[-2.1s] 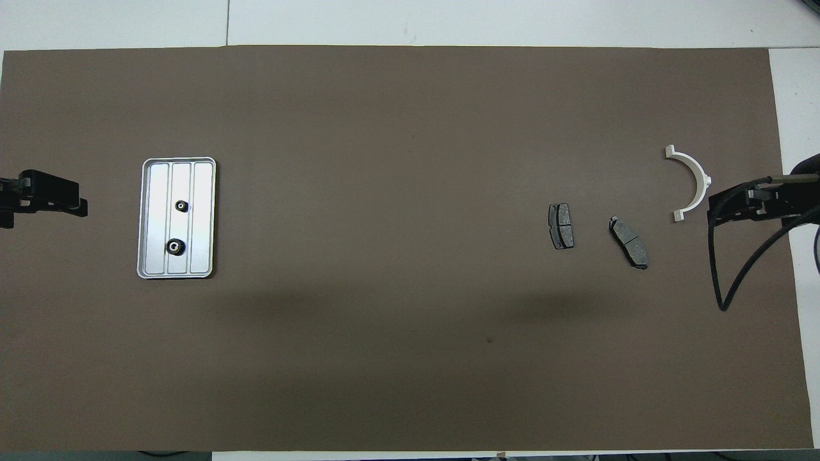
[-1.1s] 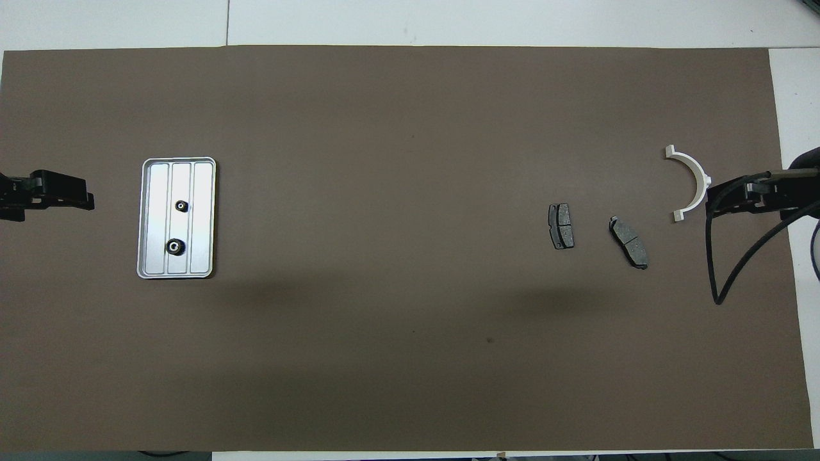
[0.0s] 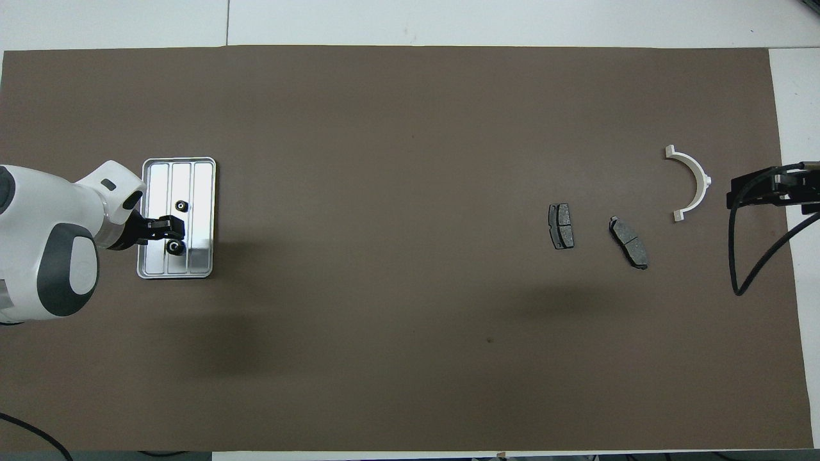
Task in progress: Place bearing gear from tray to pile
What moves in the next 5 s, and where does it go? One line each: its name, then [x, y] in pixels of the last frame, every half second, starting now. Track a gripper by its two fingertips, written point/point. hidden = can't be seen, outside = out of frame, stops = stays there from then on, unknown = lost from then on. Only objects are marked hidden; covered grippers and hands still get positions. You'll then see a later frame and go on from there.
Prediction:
larger black bearing gear: [176, 246] [176, 246] [176, 246] [188, 228] [225, 196] [365, 173] hidden hidden [379, 216] stops
robot's left gripper: [177, 231]/[143, 237] [186, 237]/[157, 241] [188, 237]/[159, 240] [185, 240]/[166, 242] [224, 195]/[207, 201] [362, 185]/[347, 194] [379, 201]/[365, 210] [384, 208]/[370, 216] [336, 181]/[295, 201] [210, 186]/[164, 195] [188, 192]/[151, 195]
robot's right gripper: [804, 206]/[733, 201] [806, 205]/[734, 200] outside/[751, 206] outside/[758, 207] outside/[762, 208] outside/[762, 208] outside/[762, 208] outside/[760, 208] outside/[761, 207] [705, 156]/[643, 154] [533, 171]/[476, 165]

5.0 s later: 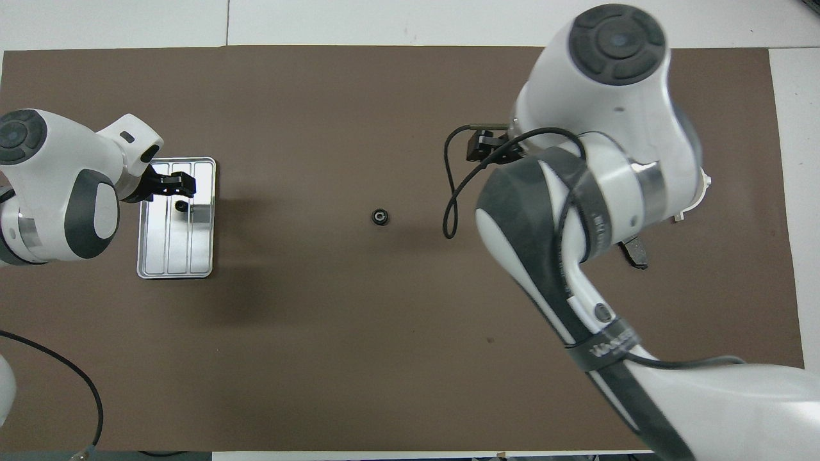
smaller black bearing gear: [182, 205] [182, 205] [182, 205] [177, 203] [155, 196] [129, 197] [124, 198] [129, 196] [192, 183] [342, 181] hidden
robot's left gripper: [188, 191]/[150, 195] [187, 196]/[159, 199] [191, 200]/[167, 203] [186, 200]/[175, 202] [149, 192]/[137, 194] [129, 196]/[116, 198] [124, 196]/[110, 198] [126, 194]/[113, 197] [191, 182]/[178, 186] [339, 192]/[327, 197] [397, 211]/[388, 215]
robot's right gripper: [542, 169]/[484, 163] [423, 198]/[372, 195] [407, 199]/[359, 196] [405, 199]/[358, 197] [399, 206]/[354, 204] [401, 217]/[358, 216] [389, 220]/[371, 220] [402, 210]/[385, 209] [535, 132]/[514, 130] [688, 126]/[668, 128] [654, 147]/[636, 149]

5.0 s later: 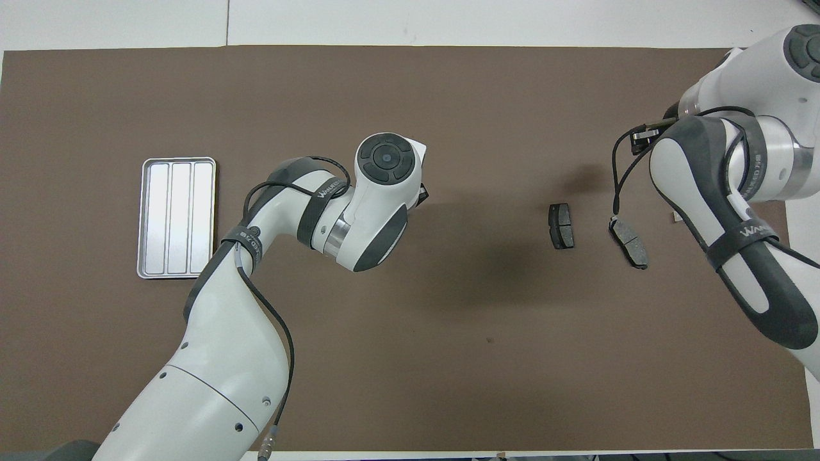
robot's left gripper: [397, 210]/[387, 215] [401, 208]/[392, 213] [402, 207]/[390, 213] [350, 156]/[311, 183] [133, 136]/[74, 165] [59, 189]/outside [39, 197]/outside [53, 199]/outside [66, 199]/outside [50, 199]/outside [59, 199]/outside
robot's right gripper: [654, 146]/[636, 149] [644, 154]/[627, 156] [636, 164]/[619, 166] [630, 174]/[613, 176] [660, 151]/[616, 156] [581, 131]/[527, 132] [447, 184]/[395, 183] [427, 191]/[381, 190] [428, 203]/[383, 202] [427, 209]/[383, 208] [421, 216]/[378, 217]

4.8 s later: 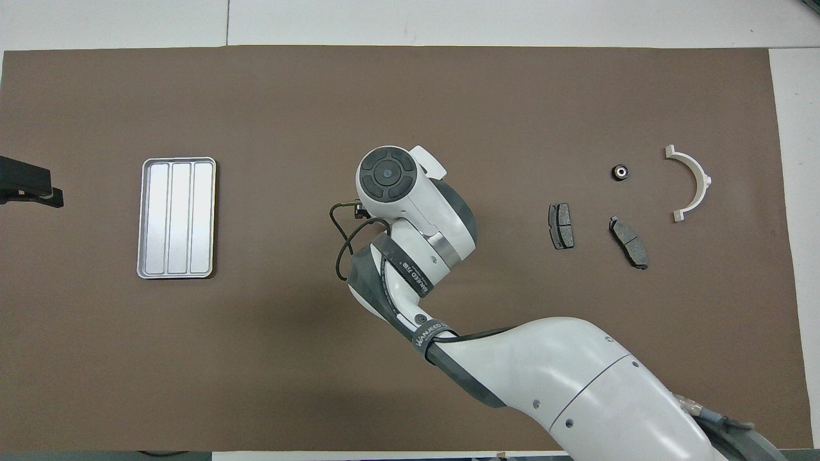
robot's left gripper: [52, 198]/outside [74, 205]/[4, 221] stops
robot's right gripper: [421, 214]/[377, 214] [419, 218]/[384, 219] [406, 218]/[395, 218] [436, 183]/[424, 182] [596, 143]/[582, 145] [607, 172]/[595, 174] [600, 179]/[589, 182] [589, 178]/[579, 181] [591, 178]/[576, 181] [632, 157]/[584, 166] [757, 90]/[692, 100]

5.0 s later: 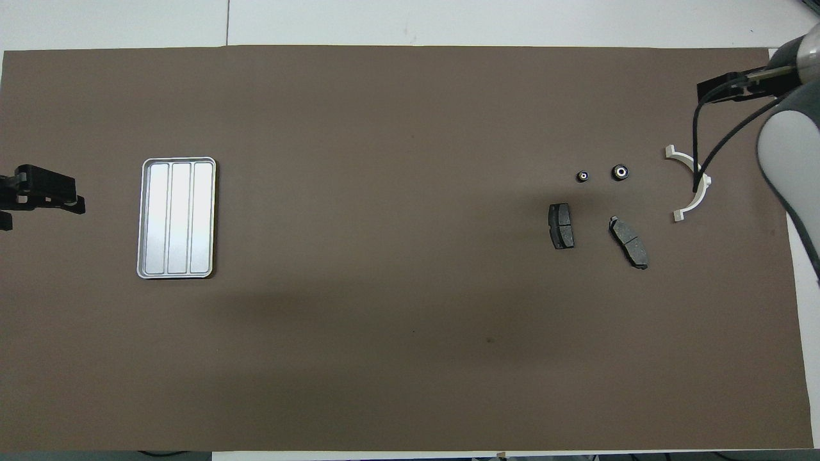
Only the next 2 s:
robot's right gripper: [771, 87]/[704, 96] outside/[776, 150] [814, 194]/[741, 191] [796, 197]/[727, 194] [808, 201]/[738, 196]

